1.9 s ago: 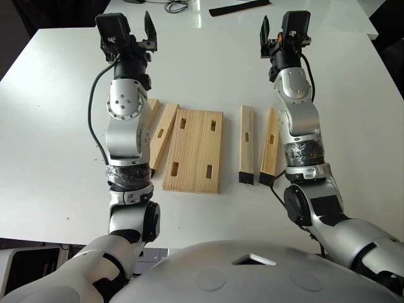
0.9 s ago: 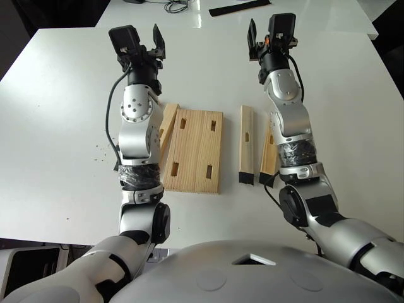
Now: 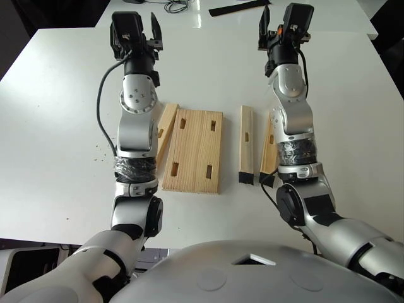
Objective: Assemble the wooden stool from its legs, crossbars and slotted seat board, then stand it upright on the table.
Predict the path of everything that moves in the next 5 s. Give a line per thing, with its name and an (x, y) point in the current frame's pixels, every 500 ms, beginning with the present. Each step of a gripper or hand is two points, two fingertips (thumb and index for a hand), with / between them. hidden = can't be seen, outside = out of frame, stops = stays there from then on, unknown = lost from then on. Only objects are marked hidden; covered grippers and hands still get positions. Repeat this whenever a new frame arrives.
left gripper: (114, 15)/(152, 12) (120, 45)/(155, 41) (109, 95)/(132, 100) (109, 117)/(128, 125) (108, 122)/(126, 130) (102, 116)/(120, 124) (105, 109)/(124, 119) (109, 116)/(127, 128) (109, 125)/(127, 136) (108, 128)/(126, 138) (107, 129)/(125, 139)
right gripper: (266, 6)/(303, 8) (262, 23)/(299, 23) (268, 30)/(304, 31) (275, 34)/(310, 36) (281, 36)/(315, 39) (282, 39)/(315, 41) (284, 38)/(318, 41) (285, 38)/(319, 41) (285, 39)/(319, 42) (285, 41)/(319, 44) (285, 44)/(318, 47)

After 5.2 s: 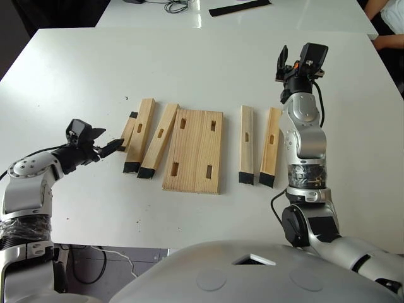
short wooden crossbar with black ends: (128, 131) (128, 131) (129, 131) (132, 130) hidden hidden hidden (232, 39) (236, 47) (242, 48) (269, 75)
left gripper: (106, 129)/(124, 139) (114, 137)/(129, 146) (121, 139)/(131, 145) (122, 138)/(132, 142) outside outside outside (206, 64)/(217, 80) (211, 70)/(221, 86) (209, 74)/(219, 90) (185, 73)/(197, 80)
right gripper: (285, 45)/(318, 48) (286, 45)/(319, 48) (287, 47)/(319, 51) (289, 49)/(322, 54) outside outside outside (247, 5)/(254, 27) (233, 13)/(244, 30) (237, 19)/(242, 32) (264, 57)/(264, 70)

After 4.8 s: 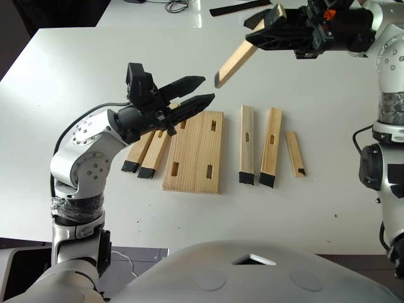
short wooden crossbar with black ends: (248, 48) (288, 107) (284, 127) (282, 131) (282, 133) (280, 128) (280, 128) (280, 128) (279, 128) (276, 126) (277, 122)
left gripper: (205, 78)/(215, 95) (170, 61)/(187, 59) (196, 38)/(216, 37) (196, 45)/(215, 44) (205, 42)/(225, 42) (201, 43)/(220, 42) (201, 47)/(221, 46) (202, 51)/(221, 50) (205, 50)/(223, 49) (183, 33)/(203, 28) (186, 44)/(205, 39)
right gripper: (244, 23)/(246, 37) (283, 95)/(282, 108) (278, 116)/(277, 127) (275, 122)/(275, 133) (275, 123)/(275, 134) (281, 110)/(277, 128) (272, 65)/(265, 86) (263, 20)/(254, 44) (255, 86)/(246, 102) (264, 165)/(263, 184) (268, 154)/(263, 170)

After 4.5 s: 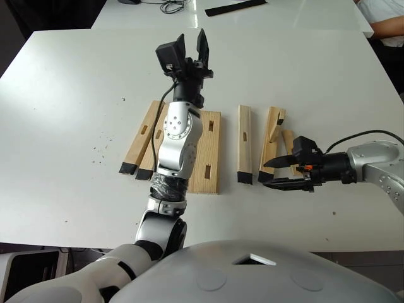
short wooden crossbar with black ends: (276, 126) (277, 122) (278, 118) (269, 118) (271, 117) (283, 78) hidden (281, 2) (290, 22) (296, 38) (275, 48)
slotted wooden leg: (270, 146) (269, 142) (268, 138) (267, 137) (267, 135) (267, 98) (268, 32) (258, 27) (240, 54) (230, 71) (215, 78)
left gripper: (183, 33)/(203, 28) (186, 44)/(205, 39) (190, 54)/(208, 50) (193, 61)/(210, 58) (193, 63)/(210, 60) (171, 50)/(185, 41) outside (223, 23)/(232, 31) (225, 29)/(234, 40) (229, 38)/(237, 51) (216, 48)/(224, 61)
right gripper: (264, 165)/(263, 184) (268, 154)/(263, 170) (273, 142)/(264, 157) (276, 136)/(265, 148) (278, 137)/(266, 148) (281, 108)/(266, 114) (276, 34)/(261, 40) (273, 29)/(263, 46) (268, 70)/(265, 92) (264, 89)/(264, 112) (267, 83)/(263, 102)

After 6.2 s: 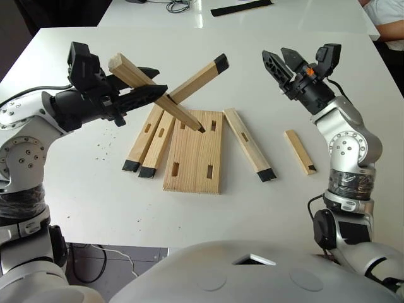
short wooden crossbar with black ends: (198, 80) (189, 120) (187, 138) (190, 145) (191, 147) (191, 150) (195, 151) (210, 152) (213, 148) (215, 145) (216, 142)
slotted wooden seat board: (195, 151) (195, 151) (195, 151) (195, 152) (196, 153) (196, 153) (197, 151) (211, 145) (215, 142) (217, 139) (217, 137)
slotted wooden leg: (156, 93) (139, 117) (135, 127) (140, 133) (141, 134) (141, 136) (148, 138) (166, 146) (170, 143) (172, 139) (173, 136)
left gripper: (159, 71)/(168, 87) (152, 101)/(155, 122) (154, 113)/(152, 135) (159, 120)/(156, 141) (160, 121)/(157, 143) (160, 123)/(157, 145) (167, 126)/(163, 147) (182, 135)/(180, 157) (184, 133)/(183, 154) (150, 107)/(159, 124) (96, 66)/(120, 74)
right gripper: (282, 48)/(263, 51) (297, 48)/(276, 45) (306, 55)/(283, 50) (308, 54)/(286, 49) (308, 55)/(286, 50) (308, 57)/(286, 51) (301, 61)/(280, 56) (296, 60)/(275, 55) (293, 69)/(273, 64) (300, 70)/(280, 64) (308, 69)/(288, 63)
human hand: outside (379, 38)/(373, 42) (390, 46)/(384, 48) (399, 48)/(393, 51) outside outside outside outside outside outside outside

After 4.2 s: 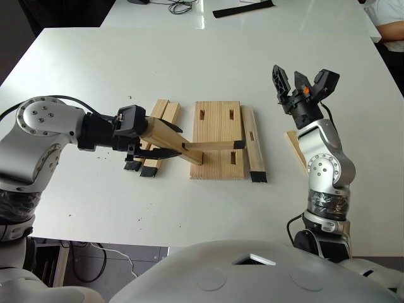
slotted wooden leg: (144, 136) (144, 136) (144, 136) (144, 136) (144, 136) (147, 135) (149, 134) hidden (211, 9) (222, 19) (233, 28)
left gripper: (183, 131)/(182, 153) (128, 90)/(143, 104) (99, 94)/(124, 98) (120, 139)/(141, 145) (126, 146)/(146, 155) (130, 149)/(147, 156) (133, 150)/(148, 155) outside (175, 36)/(195, 66) (181, 48)/(199, 77) (186, 61)/(203, 89)
right gripper: (295, 71)/(275, 64) (303, 70)/(283, 63) (308, 69)/(288, 63) (304, 73)/(283, 68) (301, 76)/(280, 71) (298, 79)/(278, 74) (297, 80)/(276, 75) outside outside outside outside

